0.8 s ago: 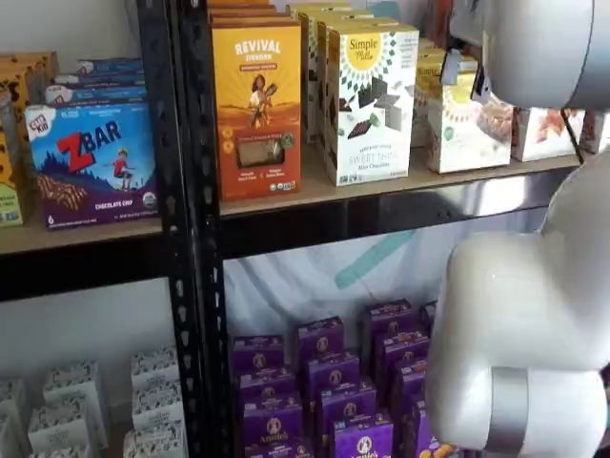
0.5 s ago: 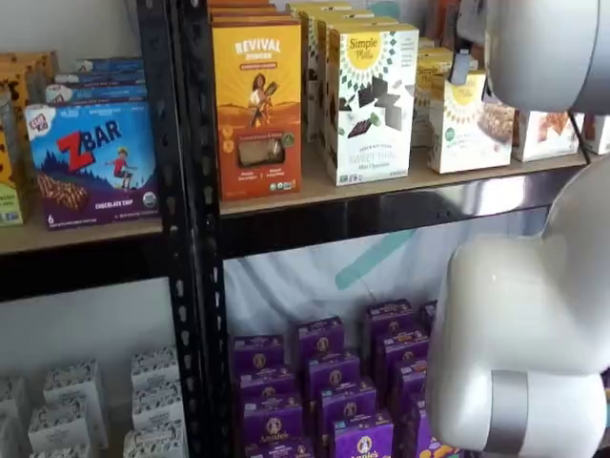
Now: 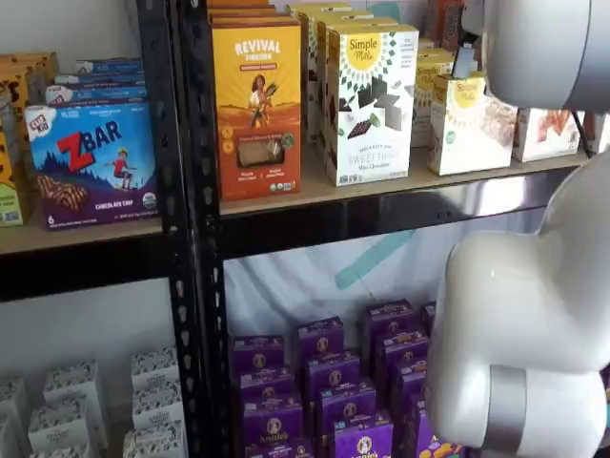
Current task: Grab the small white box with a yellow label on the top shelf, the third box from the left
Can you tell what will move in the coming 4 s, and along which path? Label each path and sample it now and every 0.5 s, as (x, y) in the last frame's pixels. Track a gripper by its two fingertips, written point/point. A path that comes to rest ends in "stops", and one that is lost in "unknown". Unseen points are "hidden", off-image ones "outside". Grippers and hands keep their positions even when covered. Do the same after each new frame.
robot gripper: (460, 77)/(492, 95) (454, 72)/(483, 98) (455, 73)/(481, 105) (461, 81)/(485, 111) (462, 87)/(481, 113) (464, 92)/(478, 114) stops

